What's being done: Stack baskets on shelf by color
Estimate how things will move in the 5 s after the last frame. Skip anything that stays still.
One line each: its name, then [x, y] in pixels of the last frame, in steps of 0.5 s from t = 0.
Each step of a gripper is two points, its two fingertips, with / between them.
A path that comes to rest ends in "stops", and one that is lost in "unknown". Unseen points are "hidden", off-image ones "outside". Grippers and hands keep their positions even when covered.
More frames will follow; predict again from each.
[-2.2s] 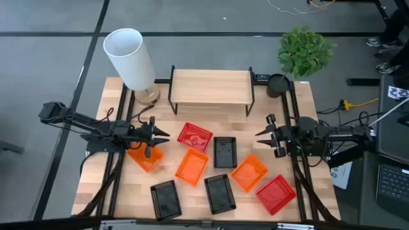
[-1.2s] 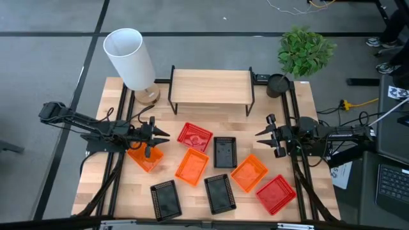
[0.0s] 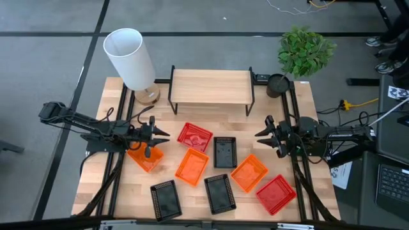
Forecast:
orange plastic basket: [249, 172] [249, 172] [249, 172] [249, 172] [249, 172] [248, 174] [247, 176] [249, 177] [252, 176] [250, 159] [240, 125]
robot's left gripper: [170, 136]/[170, 140] [163, 126]/[162, 130] [163, 126]/[163, 130] [165, 126]/[164, 130] [165, 130]/[164, 134] stops
robot's right gripper: [257, 141]/[255, 136] [279, 139]/[275, 133] [260, 155]/[256, 150] [250, 160]/[250, 154] [251, 163]/[253, 159] [241, 184]/[244, 180] [241, 180]/[244, 176] [236, 190]/[239, 186] [239, 189]/[242, 185] [250, 177]/[250, 177] [235, 144]/[235, 144]

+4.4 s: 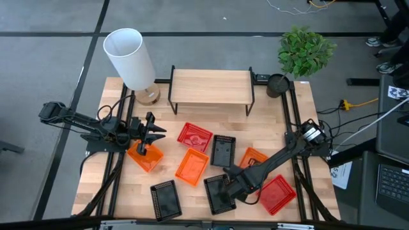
orange plastic basket: [252, 165] [242, 132] [230, 100] [212, 79] [211, 82] [209, 83] stops
robot's right gripper: [247, 179]/[247, 179] [240, 152]/[240, 152] [230, 105]/[230, 105] [214, 93]/[214, 93] [211, 97]/[211, 96] [208, 98]/[209, 93] [205, 98]/[206, 93] [221, 81]/[224, 77] [223, 91]/[226, 87] [229, 110]/[232, 107] [230, 156]/[230, 151]

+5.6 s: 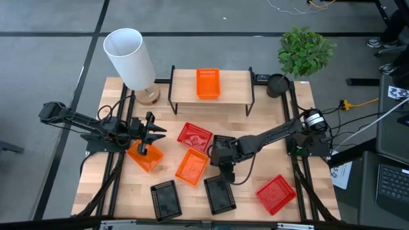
black plastic basket: [223, 151] [227, 149] [230, 144] [231, 129] [232, 115] [234, 103] [235, 92] [236, 85] stops
robot's right gripper: [221, 168]/[221, 163] [223, 162]/[223, 162] [231, 157]/[231, 157] [229, 142]/[229, 142] [229, 124]/[229, 124] [238, 103]/[238, 103] [237, 99]/[237, 99] [237, 98]/[237, 97] [236, 98]/[236, 96] [234, 98]/[234, 96] [220, 123]/[219, 121]

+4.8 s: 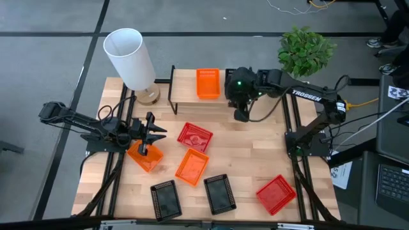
red plastic basket: [195, 137] [195, 137] [195, 137] [193, 134] [184, 116] [176, 99] [177, 70] [175, 50] [165, 36] [166, 51] [183, 70]
robot's left gripper: [167, 131]/[166, 136] [167, 131]/[166, 136] [167, 132]/[167, 136] [167, 132]/[167, 136] [167, 132]/[167, 136] [167, 132]/[166, 136] [162, 145]/[160, 149] [163, 143]/[161, 147] [164, 139]/[162, 143] stops
robot's right gripper: [228, 109]/[228, 107] [210, 138]/[208, 133] [210, 147]/[206, 141] [209, 143]/[208, 142] [203, 146]/[203, 146] [179, 120]/[179, 120] [180, 89]/[180, 89] [185, 75]/[185, 75] [165, 51]/[165, 51] [165, 70]/[165, 70] [185, 86]/[185, 86]

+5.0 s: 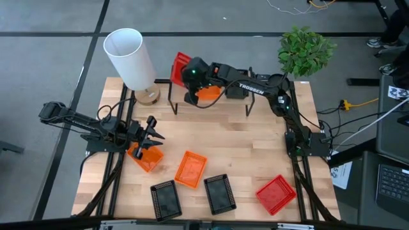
red plastic basket: [183, 70] [185, 77] [187, 81] [187, 83] stops
robot's left gripper: [164, 138]/[163, 143] [164, 139]/[163, 143] [164, 139]/[163, 143] [164, 139]/[163, 143] [164, 139]/[163, 143] [164, 138]/[163, 143] [164, 139]/[163, 143] [165, 139]/[163, 143] [165, 139]/[163, 143] [168, 136]/[168, 139] [145, 151]/[145, 152]
robot's right gripper: [185, 86]/[185, 86] [186, 93]/[186, 93] [188, 96]/[188, 96] [189, 97]/[189, 97] [188, 98]/[189, 95] [184, 99]/[185, 96] [179, 98]/[180, 95] [215, 117]/[216, 114] [226, 151]/[226, 147] [249, 181]/[249, 178] [249, 183]/[249, 179]

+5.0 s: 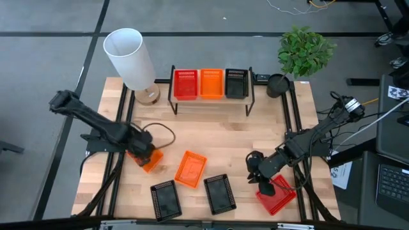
orange plastic basket: [190, 169] [203, 172] [206, 174] [215, 171] [224, 167] stops
orange plastic basket: [145, 155] [183, 152] [188, 149] [196, 139] [203, 128] stops
black plastic basket: [166, 201] [166, 201] [166, 201] [181, 180] [196, 160] stops
black plastic basket: [220, 194] [224, 198] [226, 200] stops
robot's left gripper: [145, 151]/[145, 152] [193, 156]/[193, 156] [169, 187]/[169, 187] [178, 183]/[178, 183] [197, 153]/[197, 153] [188, 167]/[188, 167] [190, 167]/[190, 167] [191, 168]/[191, 168] stops
robot's right gripper: [249, 183]/[249, 179] [251, 184]/[250, 181] [253, 188]/[252, 184] [254, 187]/[253, 183] [258, 186]/[257, 182] [270, 187]/[270, 184] [272, 183]/[271, 181] [271, 187]/[270, 181] [266, 185]/[265, 179] stops

